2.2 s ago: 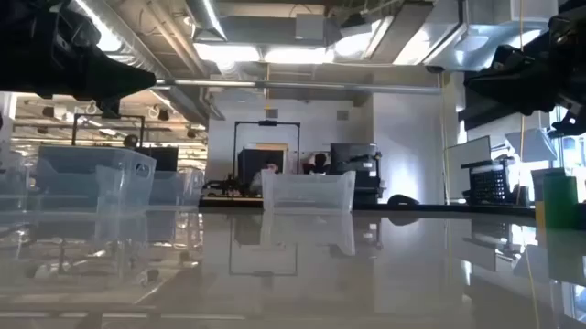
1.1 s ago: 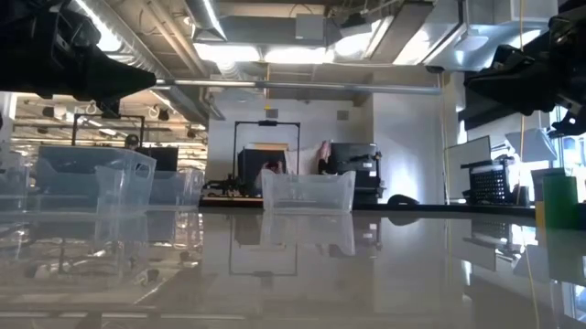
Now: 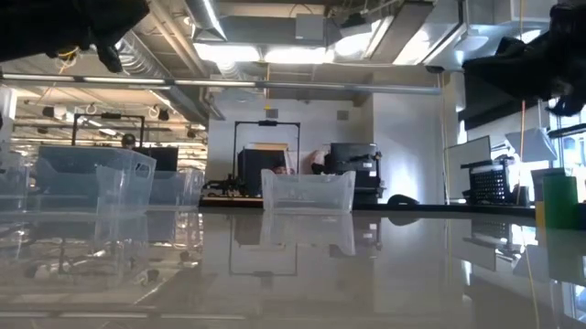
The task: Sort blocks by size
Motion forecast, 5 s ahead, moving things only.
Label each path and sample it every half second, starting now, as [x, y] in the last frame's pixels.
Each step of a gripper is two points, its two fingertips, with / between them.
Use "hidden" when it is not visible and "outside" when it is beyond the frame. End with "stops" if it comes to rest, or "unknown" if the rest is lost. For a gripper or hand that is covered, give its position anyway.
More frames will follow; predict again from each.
robot's left gripper: [151, 7]/[150, 5] outside outside [37, 45]/[35, 42] outside outside outside outside outside [9, 176]/outside [7, 205]/outside
robot's right gripper: [464, 70]/[462, 69] [465, 60]/[463, 59] [460, 71]/[458, 70] [456, 78]/[455, 77] [454, 84]/[453, 82] [452, 86]/[452, 85] [453, 86]/[452, 84] [453, 90]/[452, 89] stops

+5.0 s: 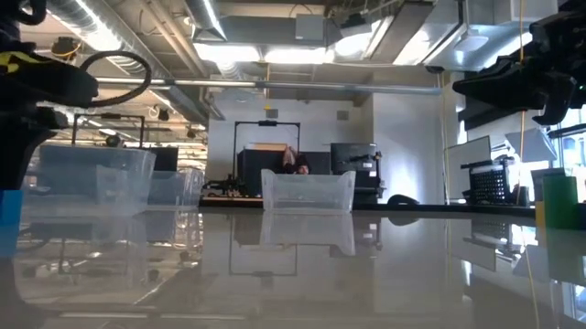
blue block: [6, 207] [14, 208] [49, 129] [165, 59] [177, 92] [167, 126] hidden hidden hidden hidden hidden
clear plastic bin: [84, 181] [103, 182] stops
robot's left gripper: [7, 205]/outside outside [47, 136]/[30, 128] [160, 72]/[165, 64] [168, 98]/[178, 99] [160, 130]/[170, 134] [156, 144]/[166, 148] [167, 125]/[182, 130] [204, 87]/[212, 81] [173, 74]/[171, 53] [111, 54]/[87, 12]

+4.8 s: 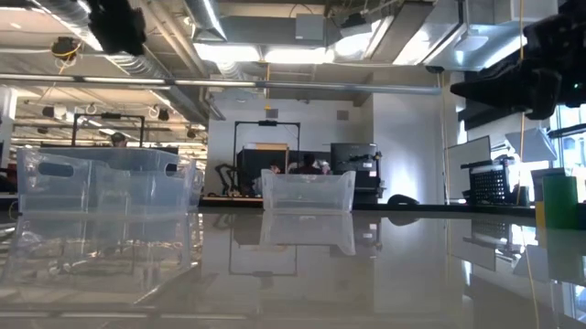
small green block: hidden hidden hidden hidden hidden hidden hidden [161, 81] [161, 104] [157, 122] [155, 139]
robot's left gripper: [141, 53]/[127, 19] [23, 77]/outside outside outside outside outside [102, 88]/[90, 85] [165, 83]/[169, 85] [160, 107]/[168, 111] [154, 122]/[164, 126] [150, 143]/[161, 146]

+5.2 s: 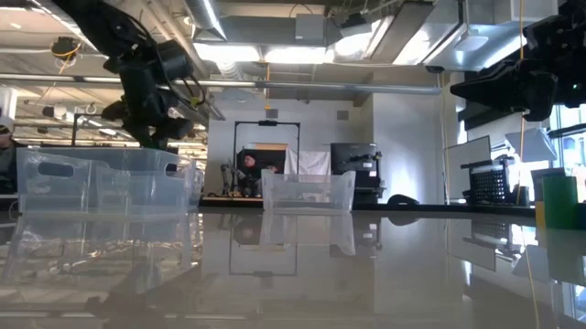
robot's left gripper: [152, 149]/[163, 152] [152, 152]/[166, 157] [161, 145]/[174, 150] [174, 129]/[181, 132] [109, 127]/[106, 126] [70, 117]/[57, 112] [12, 105]/outside outside outside outside outside

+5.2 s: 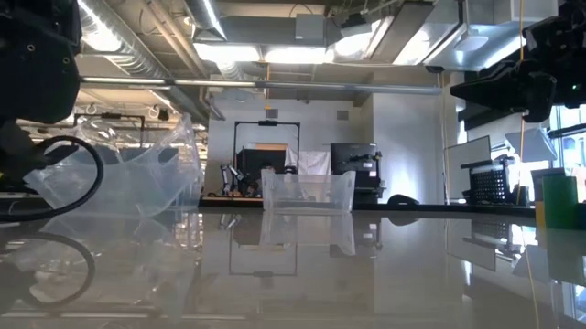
robot's left gripper: outside outside outside outside [50, 133]/[50, 133] [200, 104]/[200, 102] [264, 102]/[263, 95] [284, 107]/[285, 105] stops
robot's right gripper: [450, 96]/[449, 94] [450, 96]/[449, 95] [450, 97]/[449, 95] [450, 97]/[449, 96] [450, 97]/[449, 95] [453, 76]/[453, 75] [477, 52]/[473, 53] [547, 67]/[542, 70] outside outside/[566, 136] outside

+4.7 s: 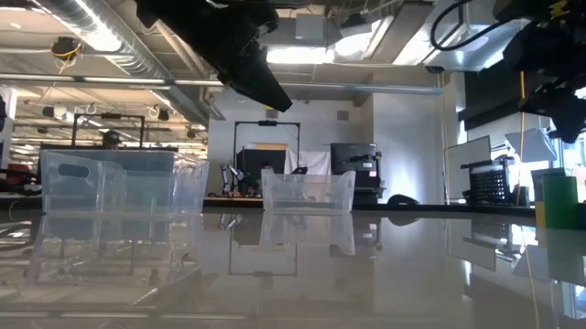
large green block: [559, 202] [559, 202] [559, 202] [559, 202] [559, 202] [557, 202] [552, 202] [547, 201] stops
robot's right gripper: outside/[577, 141] outside outside outside/[574, 163] outside/[584, 181] outside outside outside outside outside outside

